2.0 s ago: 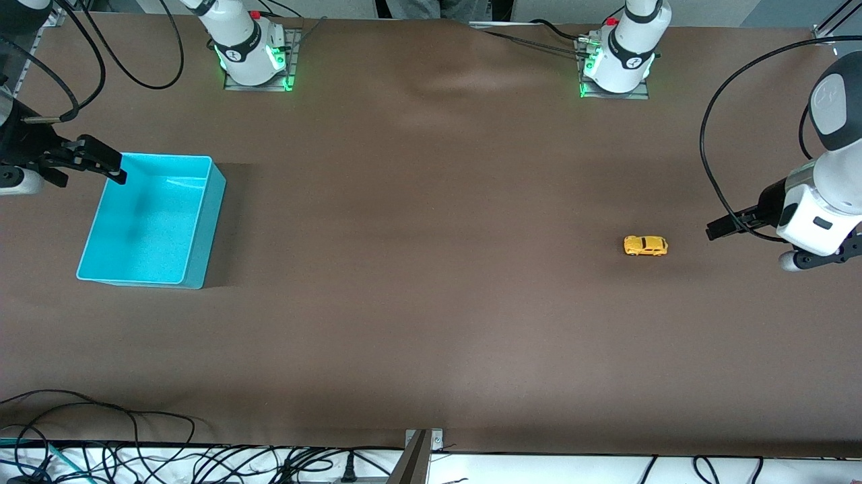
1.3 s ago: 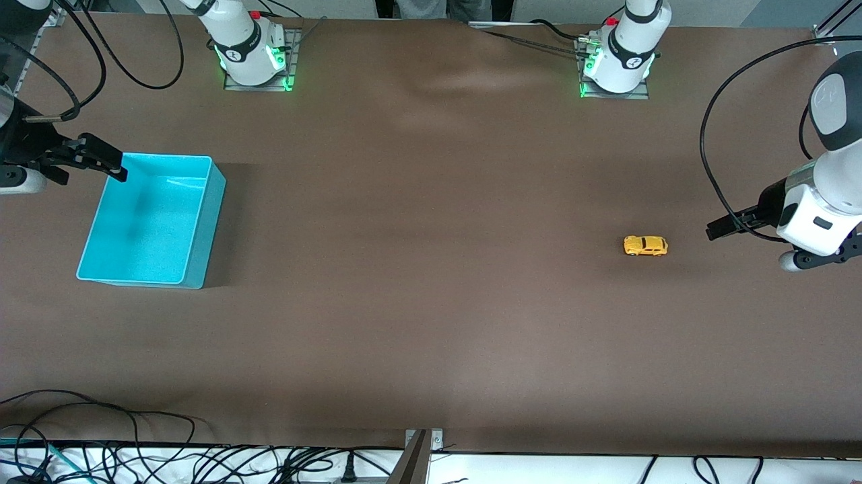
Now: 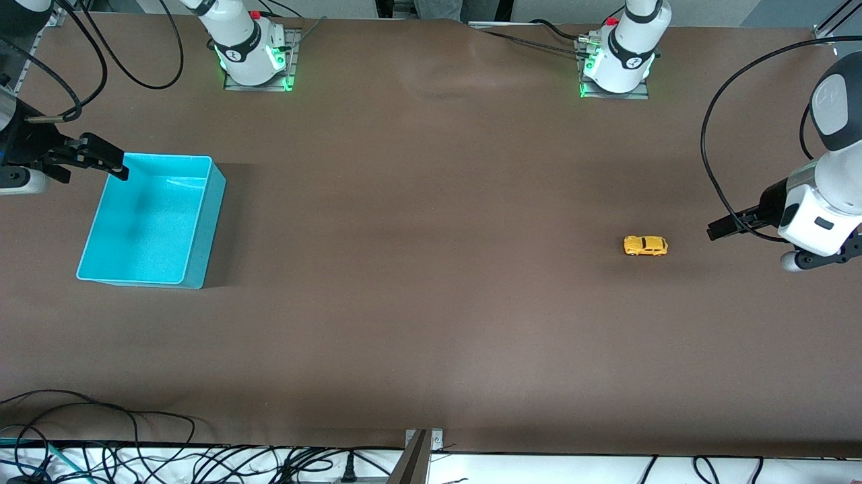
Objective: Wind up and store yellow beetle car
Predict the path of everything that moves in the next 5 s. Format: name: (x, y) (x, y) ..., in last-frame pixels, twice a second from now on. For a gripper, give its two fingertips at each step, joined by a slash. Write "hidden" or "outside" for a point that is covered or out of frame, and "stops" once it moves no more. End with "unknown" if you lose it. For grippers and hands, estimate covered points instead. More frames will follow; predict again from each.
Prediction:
yellow beetle toy car: (645, 246) (645, 246) (645, 246) (645, 246) (645, 246) (645, 246) (645, 246) (645, 246) (645, 246) (626, 249) (605, 252)
robot's left gripper: (710, 235)/(755, 222) (710, 235)/(755, 223) (710, 235)/(755, 223) (714, 240)/(754, 219) (703, 258)/(715, 217) (689, 273)/(684, 234) (659, 266)/(651, 232) (650, 261)/(644, 227) (649, 259)/(644, 228) (646, 252)/(643, 237) (617, 261)/(614, 245)

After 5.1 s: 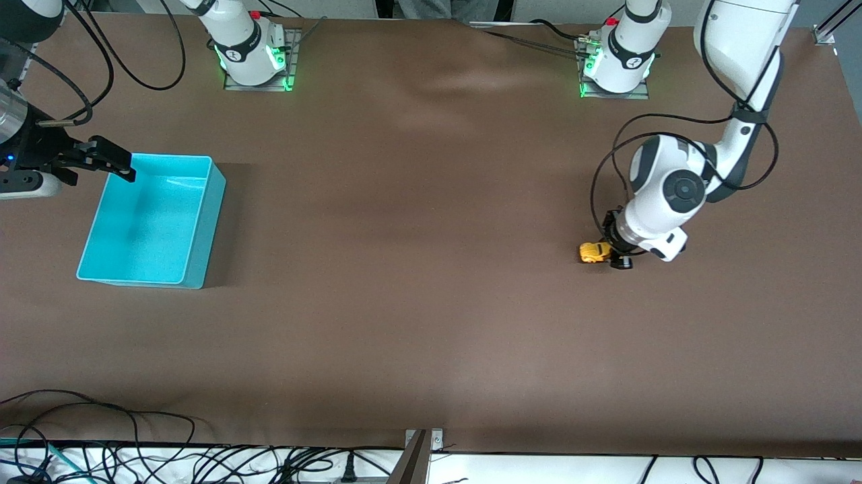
yellow beetle toy car: (601, 253) (582, 250) (598, 254) (630, 255) (661, 255) stops
robot's left gripper: (604, 260)/(601, 244) (580, 255)/(577, 240) (600, 261)/(596, 246) (632, 263)/(629, 248) (663, 263)/(661, 248) stops

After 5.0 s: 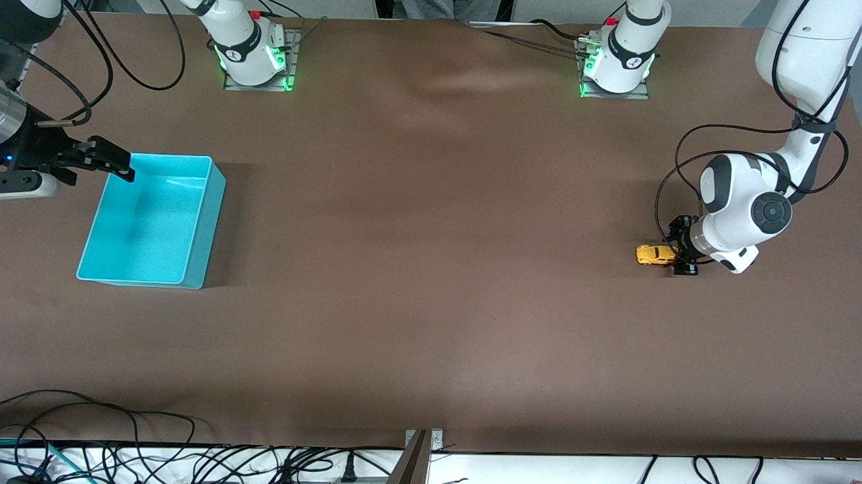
yellow beetle toy car: (657, 255) (549, 251) (372, 247) (239, 247) (248, 251) stops
robot's left gripper: (666, 266)/(664, 243) (668, 270)/(665, 241) (679, 276)/(677, 246) (708, 283)/(713, 251) (722, 275)/(739, 248) (736, 275)/(768, 246) (728, 252)/(772, 234) (728, 238)/(777, 223) (731, 235)/(781, 220) (722, 231)/(774, 215) (729, 229)/(781, 212)
robot's right gripper: (77, 179)/(129, 176) (77, 179)/(129, 176) (77, 179)/(129, 176) (77, 179)/(129, 176) (77, 180)/(129, 177) (91, 190)/(142, 186) (173, 227)/(219, 212) (183, 262)/(215, 232) (211, 276)/(234, 243) (233, 270)/(250, 238) (242, 259)/(257, 228)

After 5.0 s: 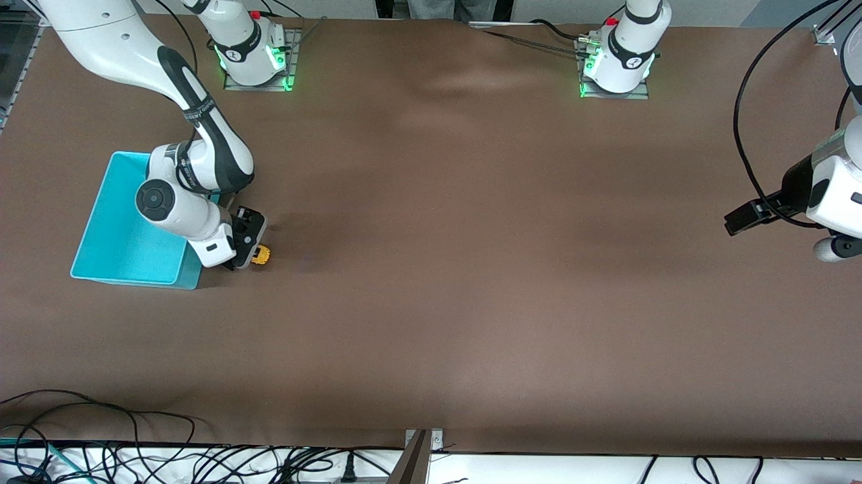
yellow beetle toy car: (248, 251) (236, 234) (224, 216) (204, 202) (166, 195) (133, 189) (146, 197) (151, 192) stops
robot's right gripper: (242, 259)/(257, 228) (247, 253)/(254, 238) (236, 233)/(241, 216) (181, 208)/(181, 190) (136, 191)/(131, 174) (136, 193)/(129, 179) (148, 201)/(142, 188) (150, 194)/(144, 179) (142, 203)/(132, 174) (120, 233)/(124, 197) (130, 241)/(156, 203)

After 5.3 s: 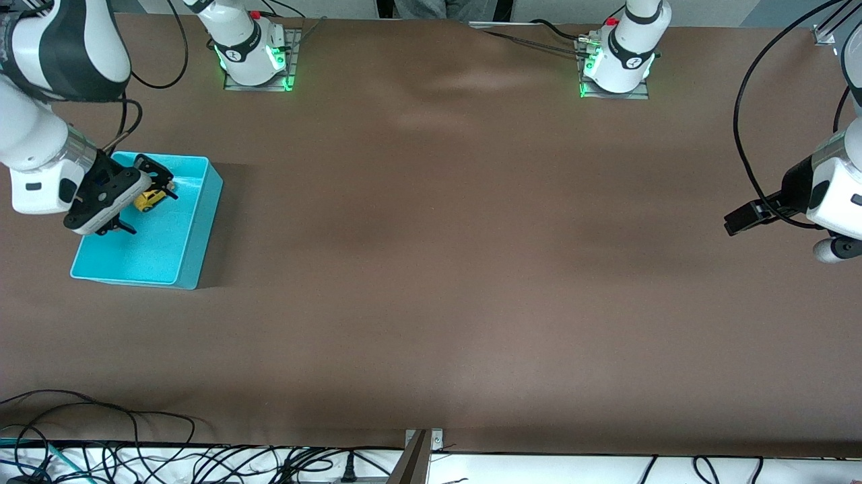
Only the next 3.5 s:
robot's right gripper: (133, 228)/(171, 197) (121, 201)/(168, 180) (111, 184)/(162, 172) (101, 179)/(154, 171) (99, 177)/(151, 170) (80, 174)/(132, 171) (84, 174)/(135, 170) (88, 175)/(140, 170)

